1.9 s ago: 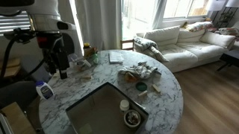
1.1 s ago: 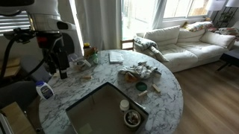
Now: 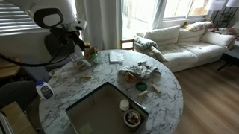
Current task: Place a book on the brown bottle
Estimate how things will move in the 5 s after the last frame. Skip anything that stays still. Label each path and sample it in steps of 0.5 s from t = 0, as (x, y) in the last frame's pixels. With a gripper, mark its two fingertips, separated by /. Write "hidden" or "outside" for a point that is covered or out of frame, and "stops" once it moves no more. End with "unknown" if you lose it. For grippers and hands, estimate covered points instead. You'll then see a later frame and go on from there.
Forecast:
small yellow book: (90, 53) (90, 53) (90, 53) (90, 53) (90, 53) (90, 53) (90, 53) (90, 52) (89, 47) (87, 35) (82, 31)
gripper: (84, 51)/(77, 45) (84, 51)/(78, 44) (81, 51)/(75, 44) (84, 53)/(77, 46) (88, 53)/(81, 47) (89, 53)/(84, 48) (88, 54)/(86, 52) (88, 52)/(87, 52) (85, 45)/(85, 45) (83, 34)/(83, 33) (75, 25)/(75, 24)

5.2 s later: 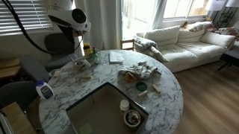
small yellow book: (80, 30) (80, 31) (81, 35) (83, 39) (85, 41) (86, 43) stops
gripper: (74, 29)/(74, 29) (75, 31)/(74, 30) (77, 34)/(76, 33) (77, 38)/(77, 37) (81, 43)/(80, 42) (83, 47)/(83, 46) stops

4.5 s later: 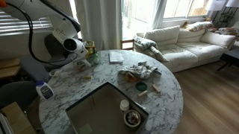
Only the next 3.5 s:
gripper: (82, 47)/(82, 46) (82, 48)/(82, 47) (81, 48)/(81, 47) (81, 49)/(81, 46) (81, 53)/(81, 44) (82, 53)/(81, 43) (80, 51)/(77, 42) (81, 45)/(77, 36)

